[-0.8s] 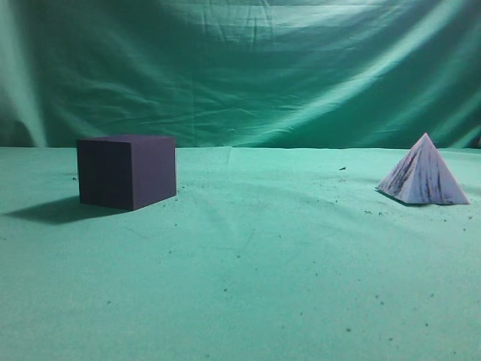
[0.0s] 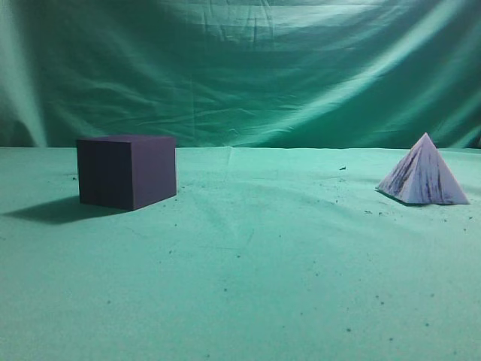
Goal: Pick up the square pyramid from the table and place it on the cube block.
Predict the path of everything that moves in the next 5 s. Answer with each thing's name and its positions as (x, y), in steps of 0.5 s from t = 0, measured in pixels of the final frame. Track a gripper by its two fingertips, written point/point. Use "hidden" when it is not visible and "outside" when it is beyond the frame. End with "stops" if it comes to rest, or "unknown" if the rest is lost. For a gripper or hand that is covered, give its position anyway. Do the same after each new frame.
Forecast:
white marbled pyramid: (424, 176) (424, 176) (424, 176) (424, 176) (424, 176) (424, 176) (423, 176) (416, 149) (335, 62) (228, 32) (163, 88)
black robot gripper: outside outside outside outside outside (371, 147)/(471, 146) (375, 194)/(458, 190) (384, 170)/(446, 164) (306, 75)/(365, 70) (198, 43)/(259, 40) (134, 106)/(194, 103)

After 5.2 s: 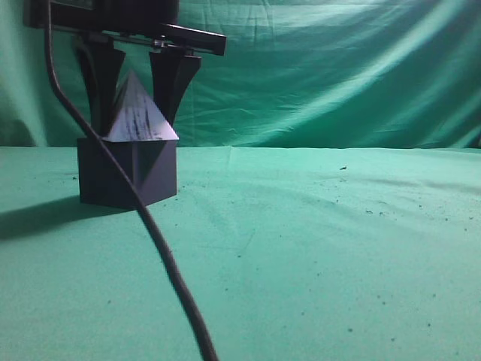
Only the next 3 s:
black robot gripper: (103, 137)/(163, 133) (79, 109)/(165, 110) outside outside outside outside outside

